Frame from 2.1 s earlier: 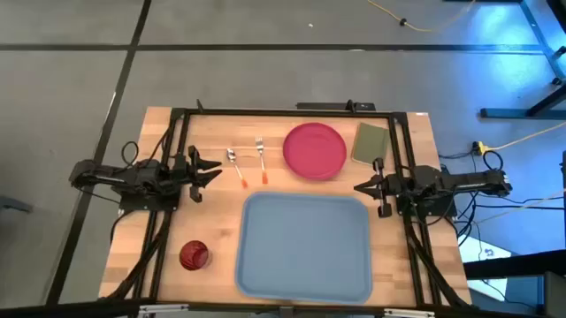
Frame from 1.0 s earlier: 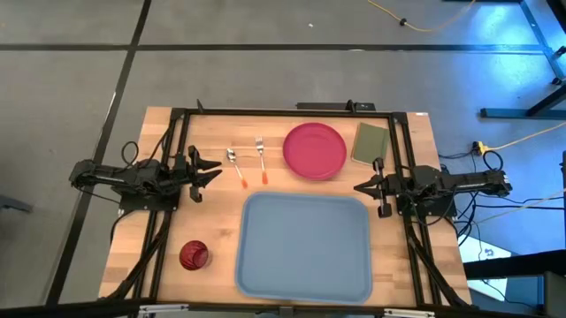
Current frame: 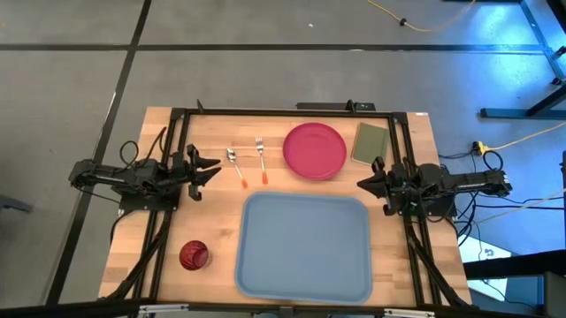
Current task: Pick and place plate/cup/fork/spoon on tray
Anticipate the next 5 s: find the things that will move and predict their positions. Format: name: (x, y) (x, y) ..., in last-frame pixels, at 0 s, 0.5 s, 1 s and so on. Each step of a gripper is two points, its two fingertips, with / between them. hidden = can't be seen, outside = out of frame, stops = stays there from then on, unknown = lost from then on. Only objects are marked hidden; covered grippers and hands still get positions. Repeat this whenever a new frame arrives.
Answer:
robot's right gripper: (358, 184)/(358, 183) (369, 175)/(369, 174) (376, 164)/(376, 162) (355, 132)/(356, 131) (328, 170)/(328, 169) (319, 181)/(319, 180) (314, 181)/(314, 179) (315, 182)/(316, 177) (315, 182)/(316, 176) (314, 181)/(314, 177) (308, 176)/(308, 175)

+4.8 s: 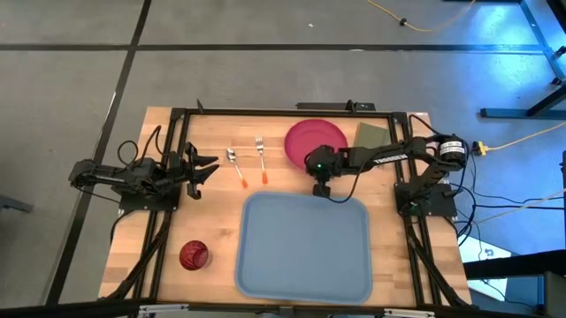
pink plate: (316, 147) (313, 166) (312, 188) (310, 214) (311, 230) stops
robot's right gripper: (311, 174)/(311, 174) (313, 192)/(313, 192) (318, 222)/(318, 222) (316, 247)/(316, 247) (317, 265)/(317, 264) (316, 270)/(316, 265) (313, 268)/(314, 258) (285, 243)/(289, 231) (282, 243)/(283, 238) (284, 249)/(284, 248) (285, 254)/(285, 252)

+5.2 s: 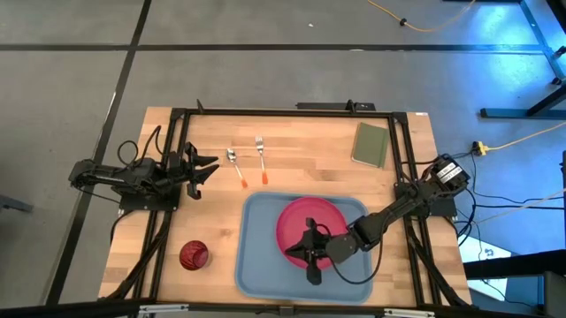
robot's right gripper: (285, 254)/(285, 252) (285, 254)/(285, 252) (285, 258)/(285, 248) (285, 257)/(285, 250) (284, 239)/(284, 239) (272, 206)/(273, 205) (262, 174)/(263, 173) (262, 169)/(262, 169) (258, 165)/(258, 165) (259, 165)/(259, 165) (254, 166)/(255, 165)

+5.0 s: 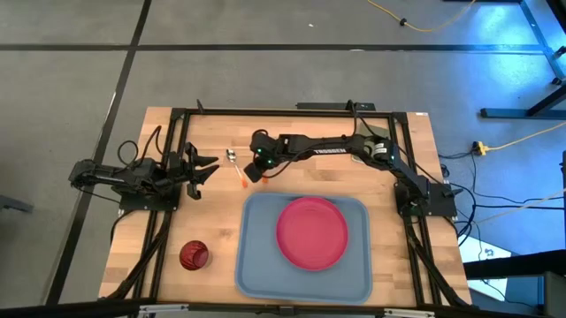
robot's right gripper: (254, 166)/(255, 165) (255, 164)/(260, 161) (257, 162)/(262, 159) (258, 165)/(263, 162) (259, 165)/(263, 163) (258, 165)/(262, 163) (258, 166)/(262, 164) (262, 169)/(266, 167) (267, 169)/(269, 168) stops

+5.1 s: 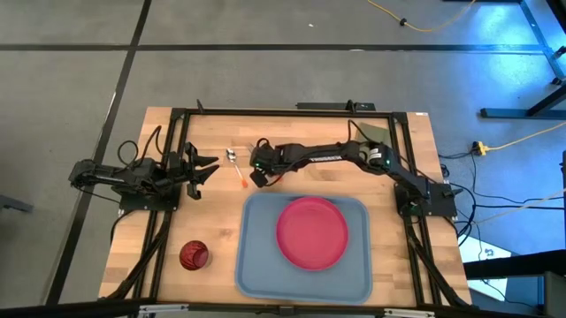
fork with orange handle: (266, 163) (275, 162) (300, 164) (326, 195) (332, 220) (334, 240) (345, 250) (354, 260) (354, 264) stops
robot's right gripper: (268, 167)/(268, 167) (277, 164)/(278, 164) (301, 169)/(302, 169) (328, 204)/(330, 204) (336, 235)/(338, 235) (332, 241)/(334, 241) (344, 253)/(345, 253) (352, 265)/(353, 265) (354, 269)/(355, 269) stops

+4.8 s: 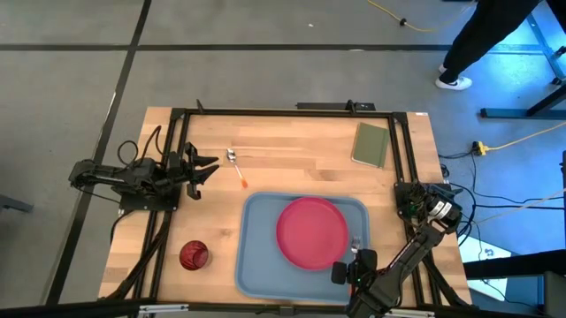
robot's right gripper: (352, 270)/(358, 271) (351, 254)/(357, 255) (303, 206)/(309, 204) (253, 190)/(258, 188) (265, 184)/(270, 179) (301, 188)/(306, 184) (315, 211)/(316, 206) (342, 216)/(340, 210) (347, 207)/(346, 201) (355, 212)/(353, 207) (357, 211)/(355, 205)

